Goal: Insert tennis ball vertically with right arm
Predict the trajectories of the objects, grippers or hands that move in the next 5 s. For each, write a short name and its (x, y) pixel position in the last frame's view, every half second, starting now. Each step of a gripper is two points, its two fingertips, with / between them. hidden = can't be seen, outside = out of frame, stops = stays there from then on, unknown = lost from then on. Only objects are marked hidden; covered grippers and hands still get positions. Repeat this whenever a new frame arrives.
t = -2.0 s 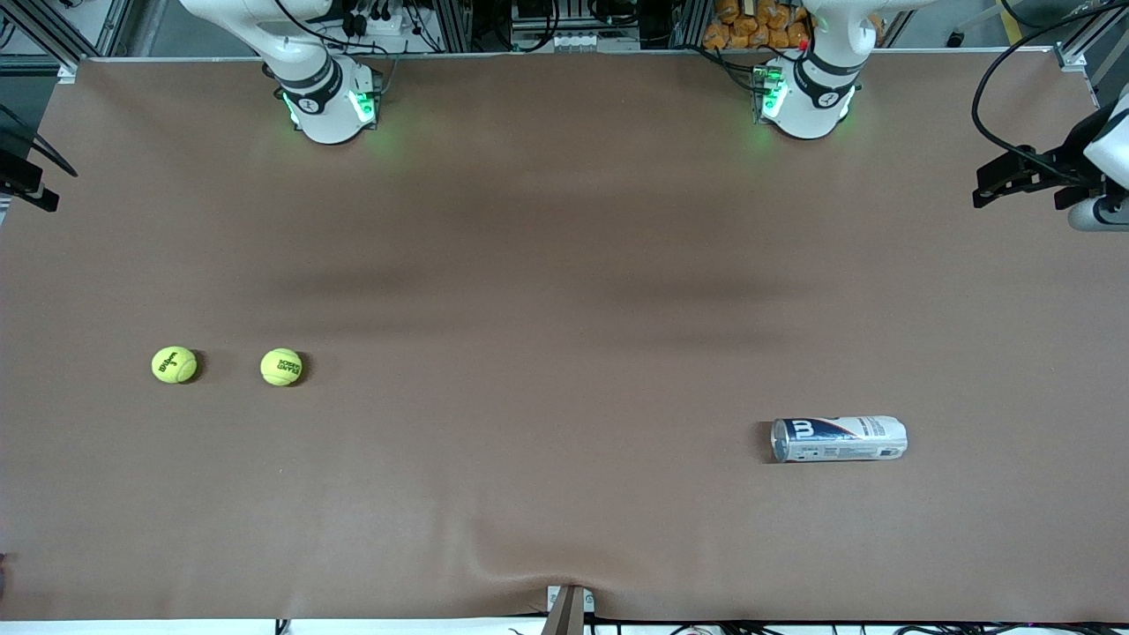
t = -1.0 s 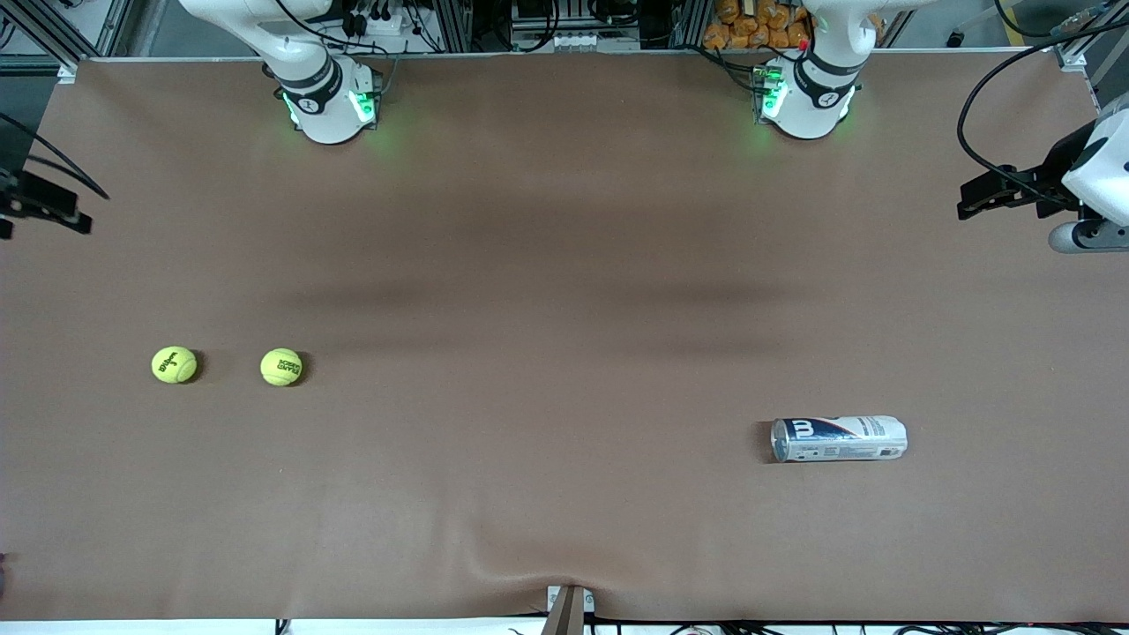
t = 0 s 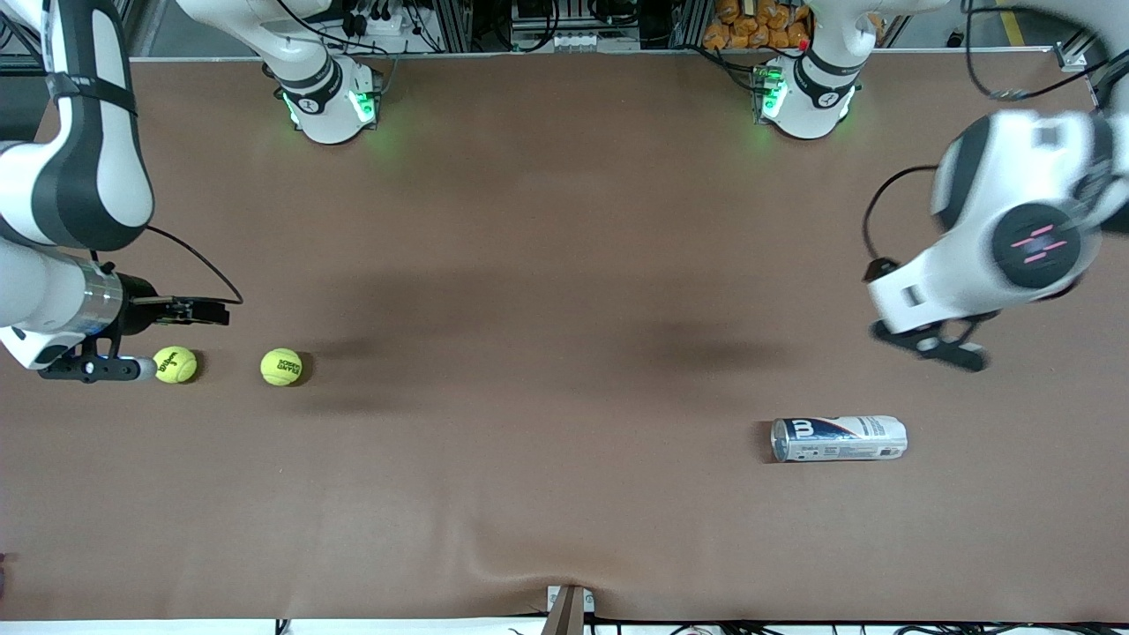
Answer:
yellow tennis ball: (280, 367) (280, 367) (280, 367) (280, 367) (280, 367) (280, 367) (280, 367) (280, 367) (279, 367) (271, 365) (234, 362)
white and blue tennis ball can: (840, 439) (840, 439) (840, 439) (840, 439) (840, 439) (840, 439) (838, 434) (838, 434) (838, 435) (840, 436) (791, 434)
robot's left gripper: (882, 286)/(947, 307) (858, 347)/(895, 390) (862, 378)/(880, 426) (861, 393)/(871, 442) (864, 400)/(872, 449) (861, 408)/(866, 457) (853, 409)/(857, 457) (865, 411)/(870, 458) (865, 412)/(870, 457) (867, 423)/(869, 454) (821, 425)/(824, 456)
robot's right gripper: (170, 318)/(226, 319) (209, 348)/(263, 346) (241, 363)/(292, 356) (222, 362)/(273, 357) (227, 363)/(276, 358) (238, 372)/(285, 368) (246, 370)/(292, 366) (253, 370)/(298, 367) (264, 370)/(296, 369) (258, 367)/(289, 365) (221, 366)/(256, 362)

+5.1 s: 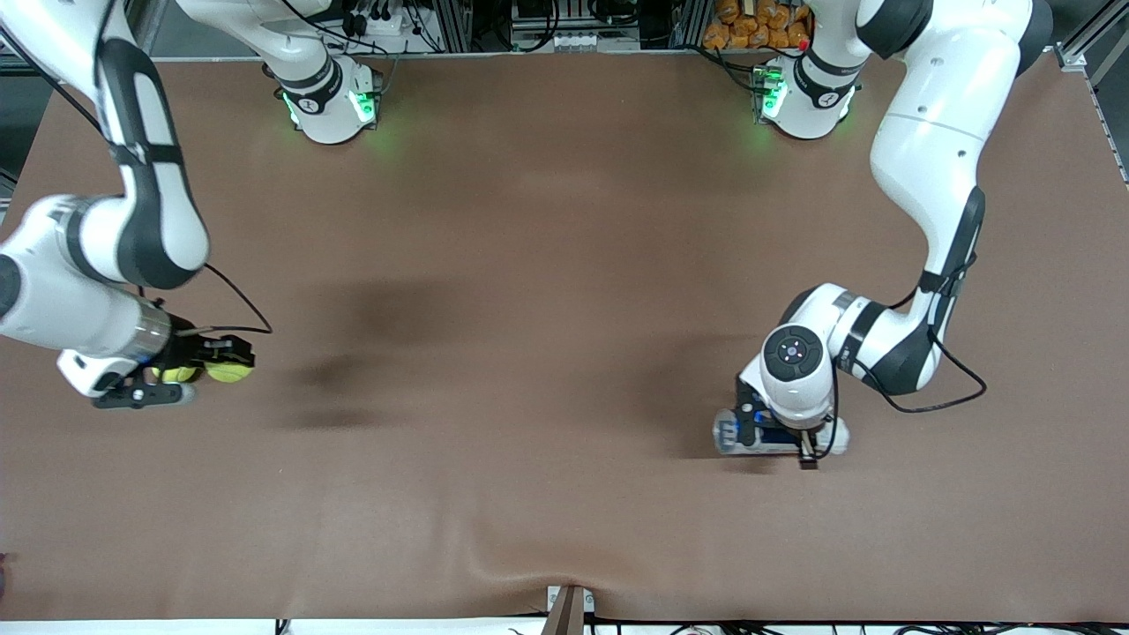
yellow tennis ball: (228, 362) (180, 347) (141, 335) (143, 334) (145, 333) (149, 332) (161, 330) (277, 316) (368, 306) (422, 314) (474, 323)
white and blue tennis ball can: (781, 434) (678, 424) (584, 413) (537, 394) (500, 379) stops
robot's left gripper: (803, 422)/(807, 453) (690, 398)/(701, 430) (578, 397)/(599, 426) (500, 384)/(524, 410) (486, 379)/(506, 401) stops
robot's right gripper: (212, 364)/(247, 360) (145, 340)/(187, 335) (128, 338)/(172, 336) (130, 335)/(174, 333) (130, 334)/(174, 332) (130, 334)/(174, 332) (142, 332)/(185, 333) (262, 313)/(304, 322) (350, 301)/(390, 315) (406, 284)/(444, 300) (468, 308)/(502, 326)

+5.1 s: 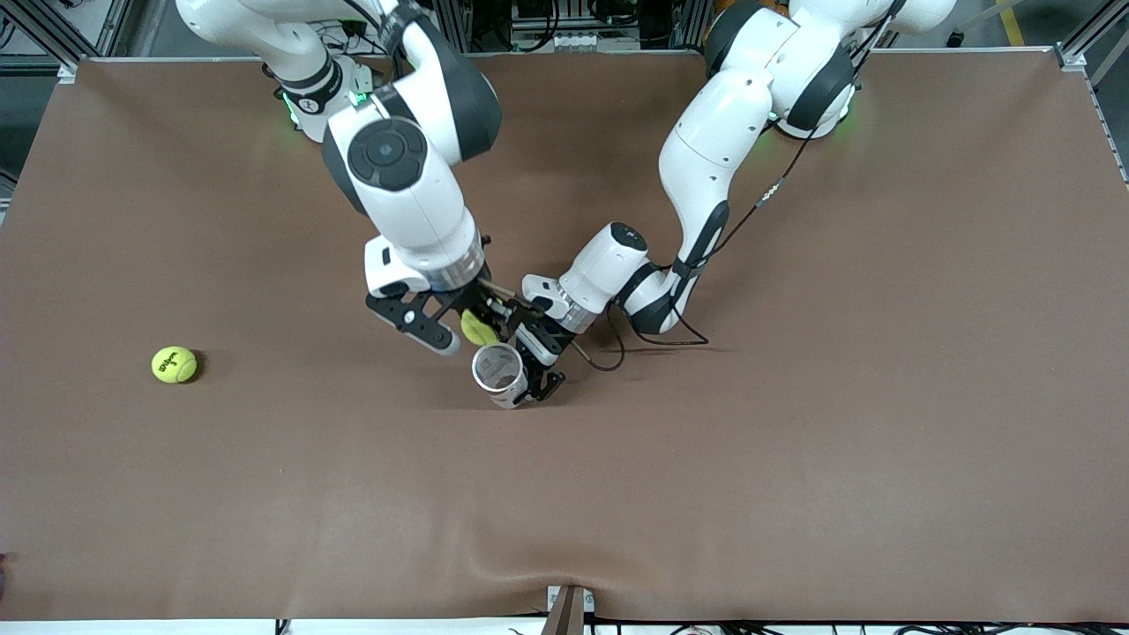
yellow tennis ball: (483, 325) (484, 348) (484, 361) (487, 365) (489, 366) (491, 367) (494, 366) (497, 368) stops
robot's right gripper: (469, 316)/(503, 335) (472, 340)/(505, 361) (471, 353)/(503, 374) (473, 355)/(504, 376) (476, 354)/(508, 374) (469, 347)/(515, 376) (457, 339)/(503, 369) (410, 321)/(462, 347) (276, 322)/(336, 342) (137, 346)/(200, 356) (74, 366)/(136, 367)

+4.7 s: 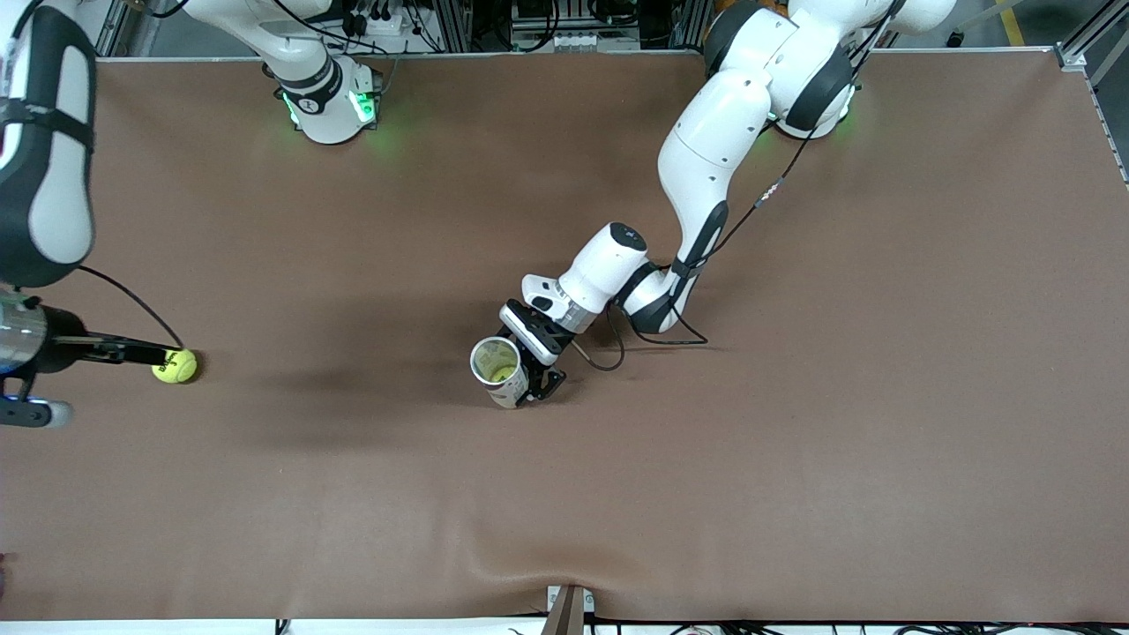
yellow tennis ball: (173, 365) (173, 365) (173, 365) (173, 365) (173, 365) (173, 365) (173, 365) (173, 365) (171, 370) (179, 353) (283, 325)
robot's right gripper: (96, 352)/(160, 358) (63, 376)/(124, 374) (58, 393)/(117, 388) (96, 398)/(150, 395) (120, 387)/(171, 384) (139, 380)/(186, 380) (148, 373)/(193, 373) (163, 368)/(194, 368) (161, 375)/(195, 373) (166, 360)/(203, 358) (269, 326)/(308, 334)

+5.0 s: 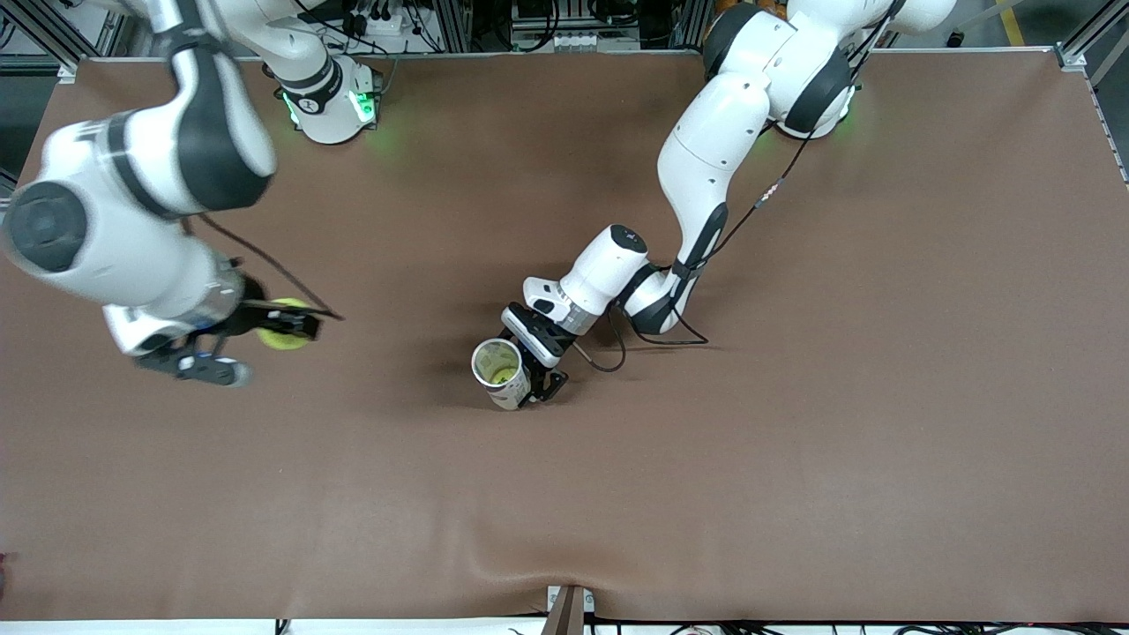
yellow tennis ball: (286, 325) (375, 327) (463, 330) (474, 343) (486, 356) (492, 364) (495, 367) stops
robot's left gripper: (492, 375)/(519, 405) (492, 375)/(519, 405) (492, 375)/(519, 405) (492, 375)/(519, 405) (492, 375)/(519, 405) (492, 375)/(519, 405) (492, 375)/(520, 405) (490, 375)/(522, 409) (497, 372)/(529, 405) (517, 349)/(550, 382) (575, 331)/(612, 364)
robot's right gripper: (272, 326)/(311, 333) (376, 314)/(412, 331) (452, 324)/(483, 345) (474, 335)/(502, 360) (478, 344)/(504, 370) (474, 343)/(508, 379) (467, 334)/(503, 374) (384, 309)/(431, 346) (245, 285)/(303, 316) (112, 286)/(174, 310) (29, 310)/(82, 336)

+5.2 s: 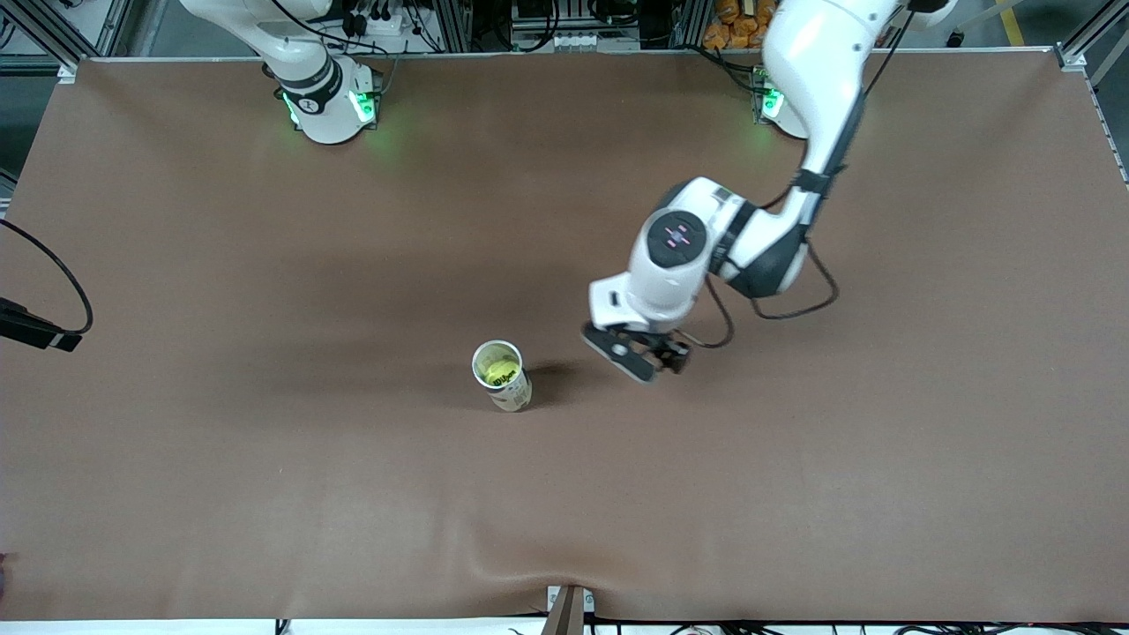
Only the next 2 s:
robot's left gripper: (619, 336)/(660, 366) (761, 370)/(816, 391) (865, 368)/(927, 375) (951, 310)/(1023, 309) (983, 242)/(1060, 239)
robot's right gripper: (24, 318)/(76, 343) (30, 319)/(82, 344) (62, 322)/(116, 343) (86, 285)/(137, 301) (121, 266)/(178, 270)

